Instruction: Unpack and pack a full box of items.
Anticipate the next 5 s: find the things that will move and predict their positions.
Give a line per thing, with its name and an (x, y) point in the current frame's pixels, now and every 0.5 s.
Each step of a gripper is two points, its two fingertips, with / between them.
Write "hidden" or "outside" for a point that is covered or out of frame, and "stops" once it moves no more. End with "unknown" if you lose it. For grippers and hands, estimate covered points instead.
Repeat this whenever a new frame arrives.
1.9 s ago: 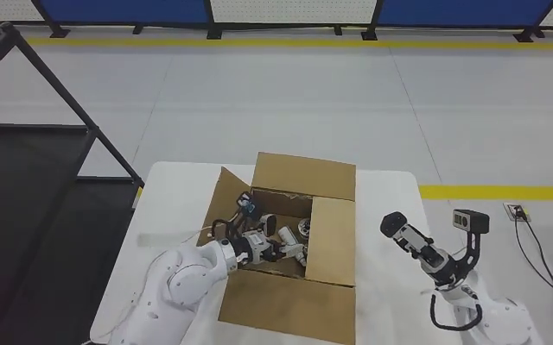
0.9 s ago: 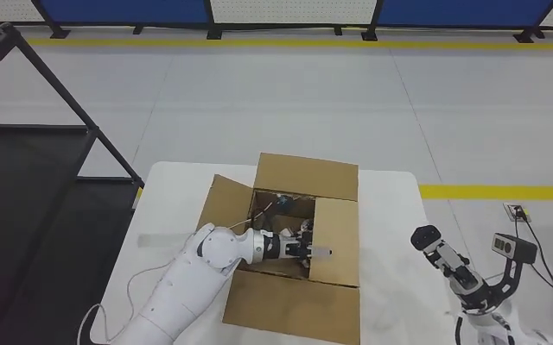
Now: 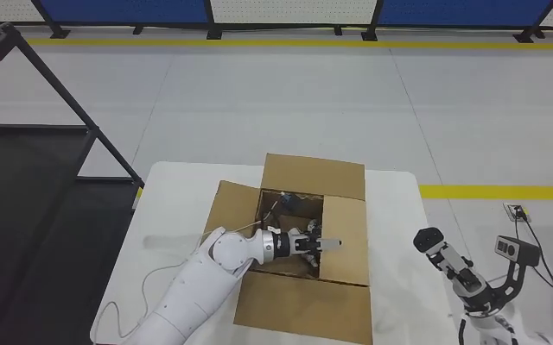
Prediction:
robot's left gripper: (323, 237)/(342, 243) (333, 227)/(350, 237) (362, 231)/(392, 252) (382, 231)/(420, 246) (382, 238)/(427, 251) (385, 231)/(429, 241) (353, 179)/(383, 186) (238, 189)/(261, 214) (178, 223)/(169, 266) (156, 232)/(135, 282) (146, 239)/(122, 288)
robot's right gripper: (449, 250)/(422, 231) (455, 252)/(426, 232) (499, 266)/(459, 240) outside/(515, 254) outside/(520, 254) outside/(518, 248) (536, 253)/(493, 230) (423, 220)/(416, 215) (386, 216)/(398, 223) (358, 214)/(374, 222) (343, 206)/(362, 214)

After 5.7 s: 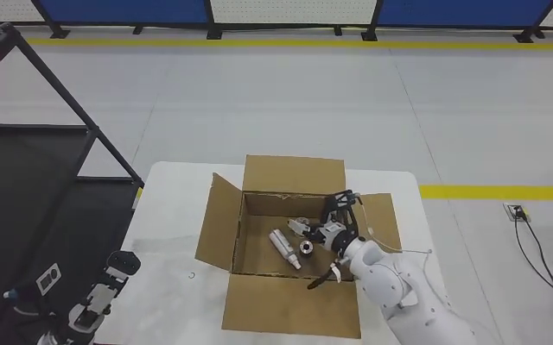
large metal flange: (302, 227) (302, 227) (301, 227) (300, 227) (296, 227) (295, 219) (385, 205) (413, 222) (418, 242) (415, 244) (414, 245)
robot's left gripper: (131, 251)/(108, 293) (131, 252)/(108, 293) (122, 251)/(96, 287) stops
robot's right gripper: (287, 224)/(324, 211) (287, 221)/(325, 209) (280, 233)/(319, 218) (281, 233)/(319, 219) (289, 229)/(305, 223) (280, 223)/(297, 215) (374, 196)/(397, 196) (419, 224)/(439, 228) (409, 240)/(426, 242) (400, 241)/(428, 245) (422, 215)/(465, 227)

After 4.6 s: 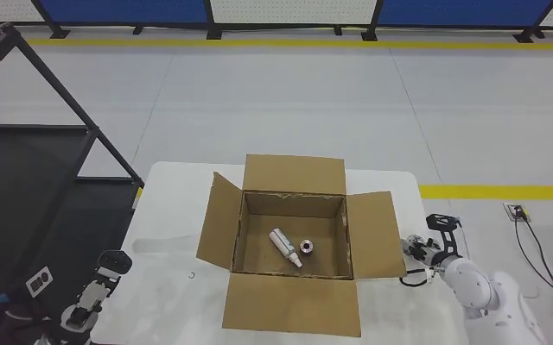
small metal bushing: (306, 248) (306, 248) (306, 248) (306, 248) hidden hidden hidden (309, 225) (353, 205) (377, 230) (401, 255)
robot's right gripper: (398, 241)/(431, 246) (422, 209)/(466, 217) (307, 244)/(347, 213) (283, 258)/(317, 226) (288, 258)/(321, 232) (293, 256)/(316, 238) (297, 243)/(304, 238) (295, 229)/(303, 223) (362, 203)/(372, 201) (431, 236)/(442, 238) (419, 269)/(429, 271)

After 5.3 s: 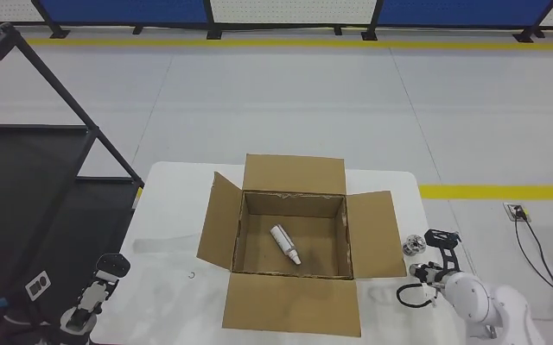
white bottle: (285, 244) (285, 244) (285, 244) (285, 244) (285, 244) (285, 245) (283, 243) (278, 233) (295, 213) (382, 192) hidden
robot's right gripper: (415, 268)/(424, 270) (409, 269)/(419, 271) (402, 262)/(431, 267) (397, 215)/(456, 217) (296, 234)/(339, 208) (267, 245)/(302, 218) (274, 251)/(298, 232) (271, 234)/(278, 228) (277, 221)/(285, 215) (399, 203)/(411, 203) (408, 245)/(416, 247)

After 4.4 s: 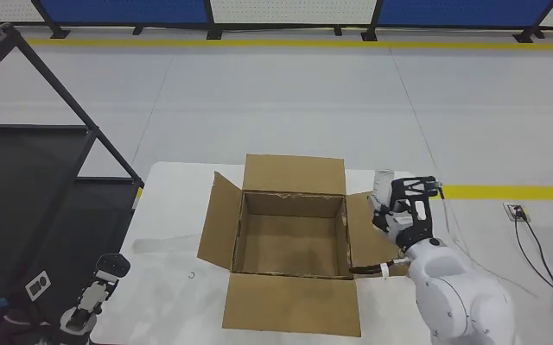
cardboard box: (294, 238) (292, 238) (290, 237) (288, 237) (285, 237) stops
robot's right gripper: (371, 196)/(383, 195) (417, 240)/(426, 243) (372, 249)/(378, 249) (350, 245)/(357, 244) (365, 247)/(373, 247) (385, 260)/(395, 262) (381, 263)/(401, 266) (381, 259)/(405, 263) (392, 239)/(424, 245) (387, 231)/(409, 232) (384, 233)/(409, 232)

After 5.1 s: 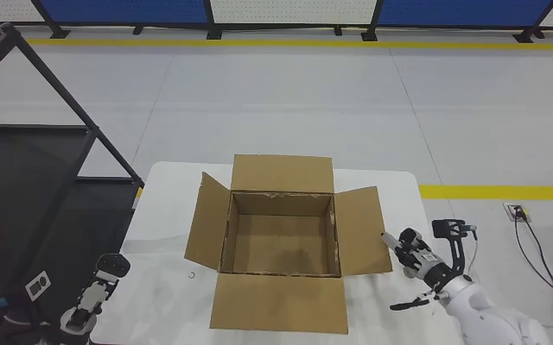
robot's right gripper: (380, 235)/(405, 234) (371, 233)/(384, 233) (361, 236)/(375, 235) (350, 237)/(366, 234) (366, 240)/(404, 236) (376, 293)/(414, 273) (371, 286)/(412, 269) (359, 275)/(401, 260) (358, 268)/(398, 257) (362, 266)/(392, 258) (380, 250)/(389, 248)

